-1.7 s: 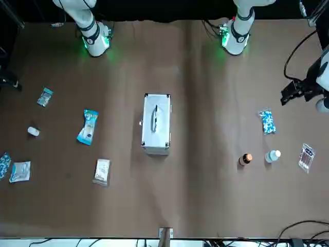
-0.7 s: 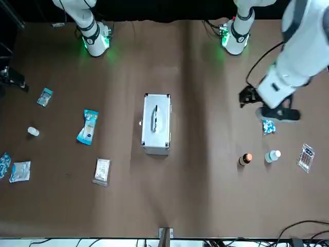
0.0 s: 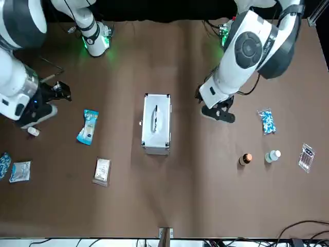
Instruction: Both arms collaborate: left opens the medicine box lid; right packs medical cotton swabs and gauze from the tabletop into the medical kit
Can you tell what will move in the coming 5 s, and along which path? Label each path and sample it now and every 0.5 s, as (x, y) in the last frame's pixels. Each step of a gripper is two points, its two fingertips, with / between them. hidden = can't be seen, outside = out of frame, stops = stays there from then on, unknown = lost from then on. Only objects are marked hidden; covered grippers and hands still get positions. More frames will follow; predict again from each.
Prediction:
left gripper: (71, 100)/(49, 107) (76, 99)/(60, 119) (85, 96)/(77, 121) (97, 96)/(94, 123) (111, 101)/(110, 126) (122, 105)/(123, 128) (131, 108)/(131, 130) (139, 110)/(139, 130) (143, 111)/(143, 129) (143, 117)/(143, 126) (143, 119)/(143, 125)
right gripper: (198, 103)/(219, 104) (182, 105)/(201, 108) (170, 107)/(187, 110) (159, 109)/(175, 111) (154, 112)/(168, 113) (152, 115)/(164, 116) (153, 116)/(161, 117) (154, 118)/(158, 118) stops

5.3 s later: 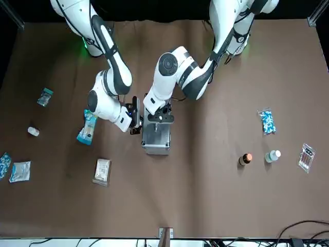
silver medicine box lid with handle: (156, 120) (157, 118) (160, 115) (166, 114) (169, 113) (175, 113) (179, 113) stops
left gripper: (143, 120)/(143, 125) (143, 120)/(143, 125) (143, 120)/(143, 125) (143, 120)/(143, 125) (143, 120)/(143, 125) (143, 120)/(143, 125) (143, 118)/(143, 126) (136, 111)/(137, 130) (114, 122)/(111, 144) (76, 121)/(65, 141) (53, 119)/(37, 131)
right gripper: (154, 118)/(158, 118) (156, 116)/(160, 117) (162, 114)/(166, 114) (168, 113)/(172, 114) (173, 114)/(178, 114) (182, 115)/(189, 116) (198, 117)/(214, 118) (223, 117)/(244, 118) (248, 119)/(270, 118) (271, 114)/(296, 114) (285, 103)/(310, 103)

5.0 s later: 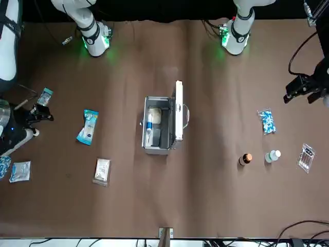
long blue cotton swab packet: (88, 127) (88, 127) (88, 127) (88, 127) (88, 127) (88, 127) (96, 130) (114, 132) (133, 132) (152, 132) (158, 132)
left gripper: (53, 119)/(37, 131) (58, 122)/(40, 131) (70, 128)/(52, 132) (84, 130)/(67, 132) (91, 128)/(78, 129) (90, 129)/(83, 128) (97, 131)/(93, 130) (115, 132)/(110, 131) (134, 131)/(128, 130) (153, 131)/(145, 130) (127, 146)/(112, 148)
right gripper: (285, 103)/(310, 103) (283, 103)/(307, 103) (284, 104)/(308, 104) (287, 106)/(310, 106) (287, 110)/(310, 109) (286, 112)/(310, 111) (286, 112)/(309, 112) (285, 112)/(309, 112) (285, 111)/(309, 111) stops

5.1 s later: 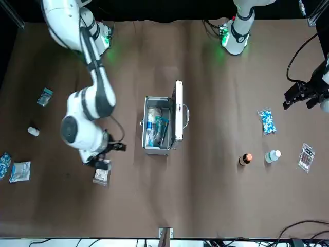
white gauze in clear packet: (102, 172) (102, 172) (102, 172) (102, 172) (105, 170) (121, 159) (149, 132) (152, 130) (155, 128) stops
left gripper: (121, 149)/(104, 151) (99, 163)/(83, 165) (105, 172)/(89, 172) (105, 173)/(96, 172) (106, 171)/(101, 171) (122, 160)/(117, 159) (150, 134)/(145, 133) (155, 131)/(146, 131) (160, 129)/(148, 128) (122, 118)/(106, 118) (84, 108)/(65, 108)

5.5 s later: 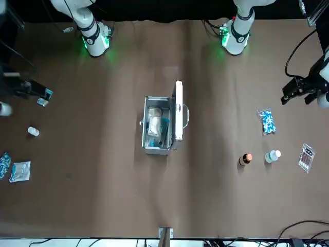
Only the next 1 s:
left gripper: (49, 98)/(27, 98) (43, 93)/(20, 93) (41, 93)/(19, 92)

